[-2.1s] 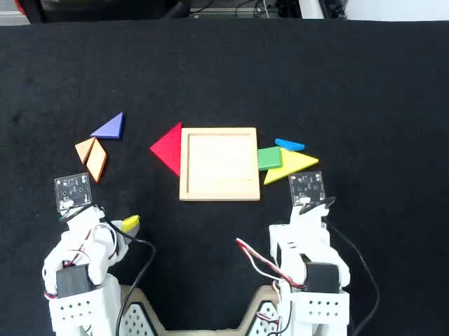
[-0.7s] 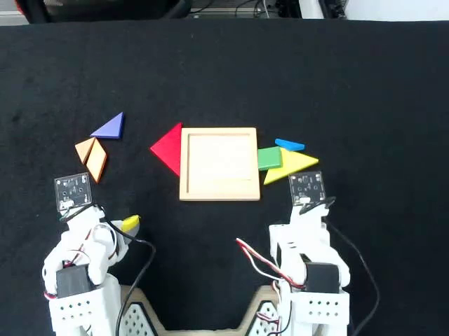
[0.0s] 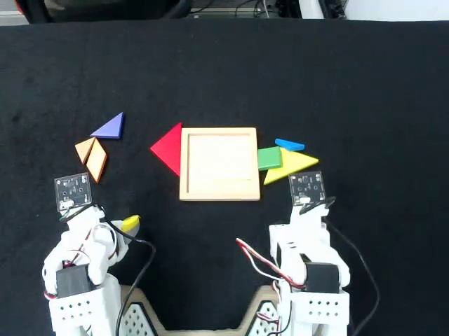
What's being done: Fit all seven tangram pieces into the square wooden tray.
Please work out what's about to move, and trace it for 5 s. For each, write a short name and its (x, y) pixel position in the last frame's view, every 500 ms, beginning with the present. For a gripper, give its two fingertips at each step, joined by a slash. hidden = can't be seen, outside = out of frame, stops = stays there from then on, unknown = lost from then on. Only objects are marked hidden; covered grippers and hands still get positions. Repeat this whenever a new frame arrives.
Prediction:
left gripper: (104, 223)/(138, 216) (104, 223)/(138, 216) (108, 222)/(142, 217) (111, 221)/(146, 218) (119, 220)/(155, 218) (128, 218)/(166, 219) (130, 202)/(170, 202) (97, 186)/(140, 171) (112, 194)/(156, 181) (107, 196)/(149, 184) (99, 199)/(137, 189)
right gripper: (282, 221)/(300, 220) (282, 221)/(300, 220) (282, 221)/(300, 220) (282, 221)/(300, 220) (282, 221)/(300, 220) (282, 221)/(300, 220) (283, 204)/(302, 203) (284, 199)/(303, 198) (285, 196)/(304, 195) (284, 199)/(303, 198) (283, 200)/(302, 199)

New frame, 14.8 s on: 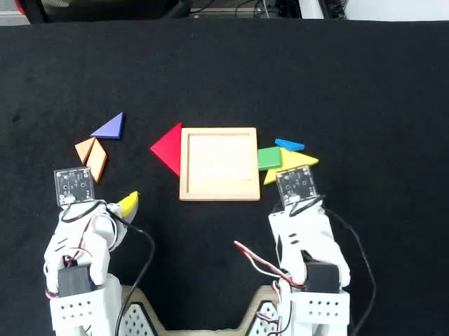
large yellow triangle: (288, 165) (288, 165) (288, 165) (288, 165) (288, 163) (290, 172) (306, 181) (306, 181) (302, 174) (298, 168) (297, 162)
green square piece: (269, 158) (269, 158) (269, 158) (269, 158) (269, 150) (267, 138) stops
left gripper: (100, 200)/(137, 192) (55, 159)/(118, 159) (95, 136)/(148, 134) (107, 147)/(152, 140) (114, 154)/(155, 144) (114, 154)/(155, 144) (116, 154)/(158, 144) (116, 154)/(158, 144) (120, 155)/(161, 146) stops
right gripper: (283, 201)/(301, 197) (319, 149)/(345, 143) (316, 125)/(341, 122) (293, 151)/(312, 145) (279, 160)/(295, 153) (283, 158)/(296, 148) (319, 165)/(330, 152) (321, 195)/(328, 179) (312, 187)/(320, 171) (304, 178)/(313, 163) (302, 175)/(308, 159)

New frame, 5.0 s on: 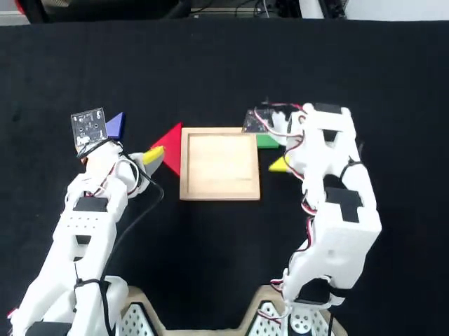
large yellow triangle: (297, 162) (299, 159) (300, 155) (296, 160) (292, 163) (290, 163) (290, 163) (289, 164) (283, 170) (268, 176) (265, 180)
right gripper: (302, 175)/(308, 159) (306, 173)/(312, 157) (311, 171)/(316, 155) (312, 167)/(317, 151) (311, 156)/(315, 140) (302, 160)/(307, 142) (292, 173)/(297, 151) (288, 175)/(293, 151) (286, 173)/(291, 150) (284, 170)/(289, 147) (277, 162)/(283, 142)

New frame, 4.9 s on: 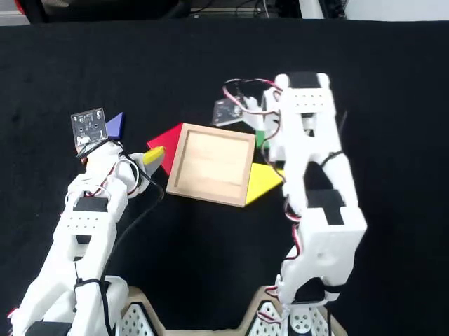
large yellow triangle: (265, 180) (265, 180) (267, 181) (284, 183) (290, 184) stops
square wooden tray: (212, 165) (212, 165) (212, 165) (212, 165) (212, 165) (214, 172) (219, 175) (223, 176) stops
right gripper: (279, 162)/(284, 141) (268, 160)/(277, 142) (254, 179)/(266, 162) (268, 183)/(280, 166) (247, 177)/(258, 160) (233, 199)/(242, 180) (249, 185)/(257, 166) (272, 173)/(280, 153) (291, 200)/(300, 180) (295, 201)/(301, 181) (298, 203)/(302, 183)

